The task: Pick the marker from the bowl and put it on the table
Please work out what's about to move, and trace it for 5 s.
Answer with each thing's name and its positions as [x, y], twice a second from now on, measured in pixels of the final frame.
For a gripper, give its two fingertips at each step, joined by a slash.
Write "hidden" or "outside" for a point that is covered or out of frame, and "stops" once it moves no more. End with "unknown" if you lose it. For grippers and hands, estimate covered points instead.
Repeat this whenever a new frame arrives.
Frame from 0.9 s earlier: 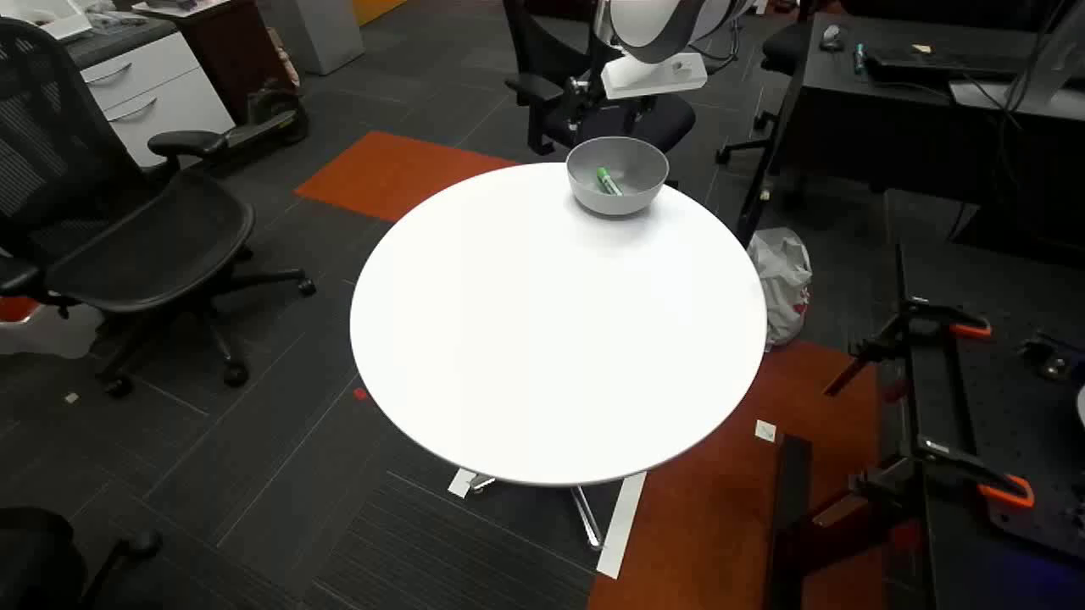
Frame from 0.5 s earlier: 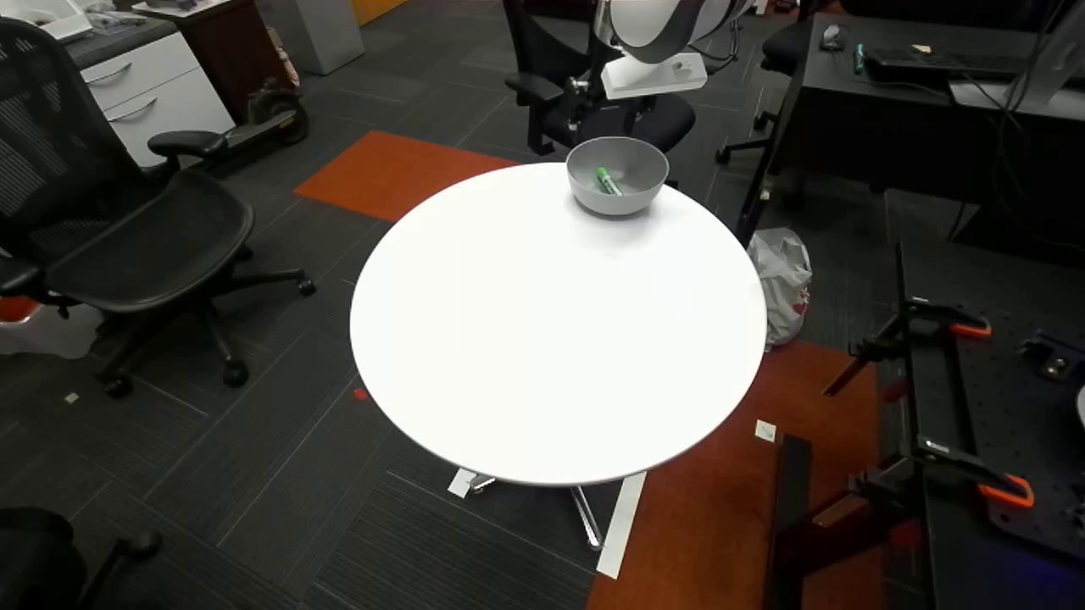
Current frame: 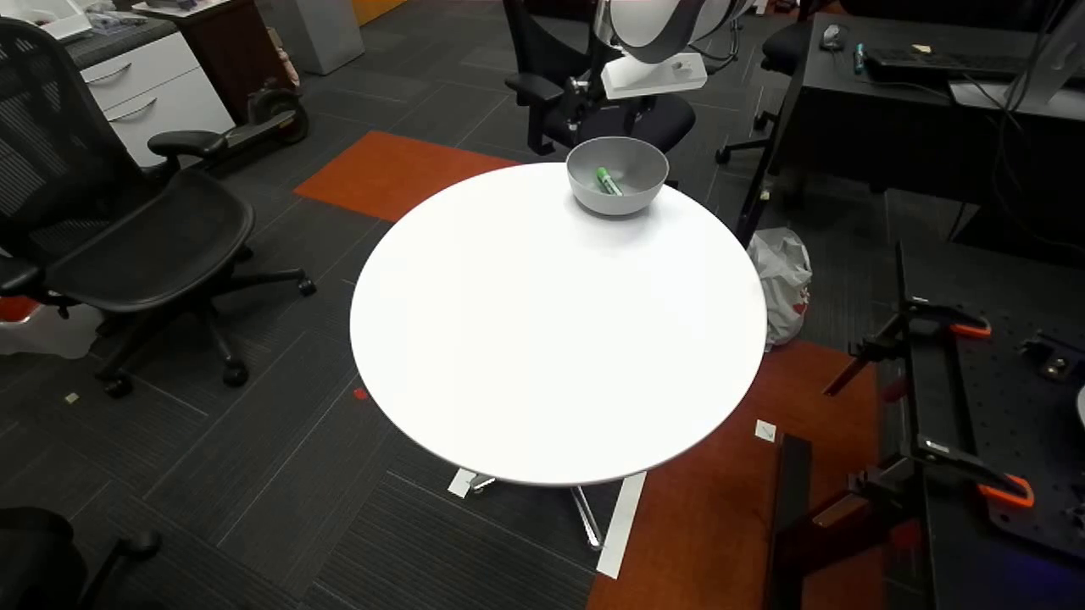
green marker: [610, 183] [610, 183] [610, 183] [610, 183] [611, 177] [614, 176] [625, 197] [636, 219] [650, 245] [656, 262] [658, 264]
gripper: [625, 130]/[578, 138] [629, 143]/[583, 152] [632, 165]/[588, 176] [624, 178]/[595, 186] [610, 178]/[601, 181] [605, 150]/[596, 153] [610, 118]/[600, 121] [606, 163]/[597, 169] [623, 228]/[616, 237] [628, 255]/[627, 266] [630, 262]/[631, 273]

